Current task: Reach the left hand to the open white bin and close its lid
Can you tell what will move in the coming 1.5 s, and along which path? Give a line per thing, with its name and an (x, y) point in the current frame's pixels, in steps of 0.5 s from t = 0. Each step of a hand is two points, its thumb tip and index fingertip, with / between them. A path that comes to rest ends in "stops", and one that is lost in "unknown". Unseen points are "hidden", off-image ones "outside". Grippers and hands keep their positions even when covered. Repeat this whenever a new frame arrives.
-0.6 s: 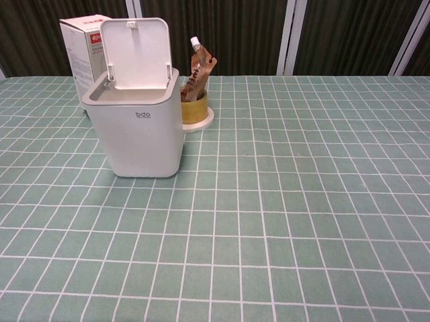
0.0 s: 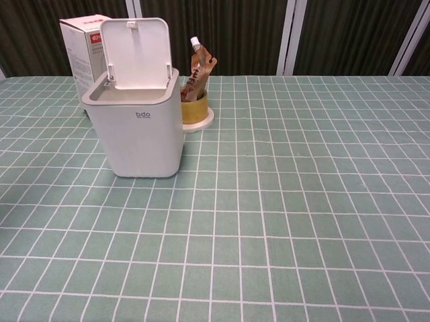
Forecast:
white bin lid: (136, 54) (136, 54) (134, 58) (130, 64)
left robot hand: outside (88, 32)/(97, 9) (117, 49)/(128, 30) (104, 66)/(120, 47)

